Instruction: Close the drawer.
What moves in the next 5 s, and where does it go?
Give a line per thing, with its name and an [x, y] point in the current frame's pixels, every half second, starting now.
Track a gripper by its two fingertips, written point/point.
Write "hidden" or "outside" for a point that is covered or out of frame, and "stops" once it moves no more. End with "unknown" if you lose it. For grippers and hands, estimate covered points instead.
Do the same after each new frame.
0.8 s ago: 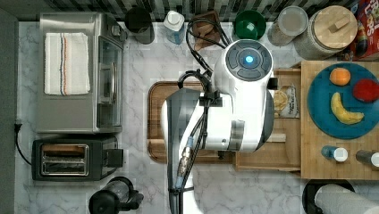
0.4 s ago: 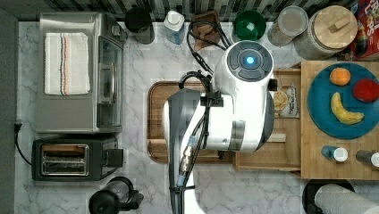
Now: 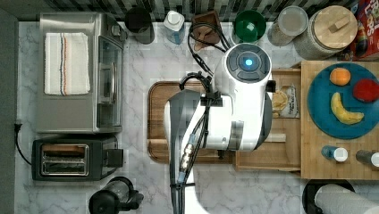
wooden drawer with black handle: [268, 119] [268, 119] [268, 119] [268, 119] [268, 119] [273, 119] [281, 119] [292, 119] [319, 119] [331, 119] [331, 119]
bag of potato chips: [272, 103] [272, 103] [272, 103] [272, 103] [272, 103] [277, 103] [285, 103] [296, 103] hidden hidden hidden
cream-colored stick: [269, 138] [269, 138] [269, 138] [269, 138] [269, 138] [274, 138] [281, 138] [292, 138] hidden hidden hidden
gripper: [224, 104]/[217, 98] [217, 113]/[197, 101] [200, 113]/[190, 110] [199, 116]/[194, 116] [201, 121]/[196, 121] [219, 117]/[214, 118] [231, 114]/[227, 114] [241, 115]/[237, 116] [270, 114]/[266, 114] [283, 114]/[279, 114] [283, 113]/[279, 114]

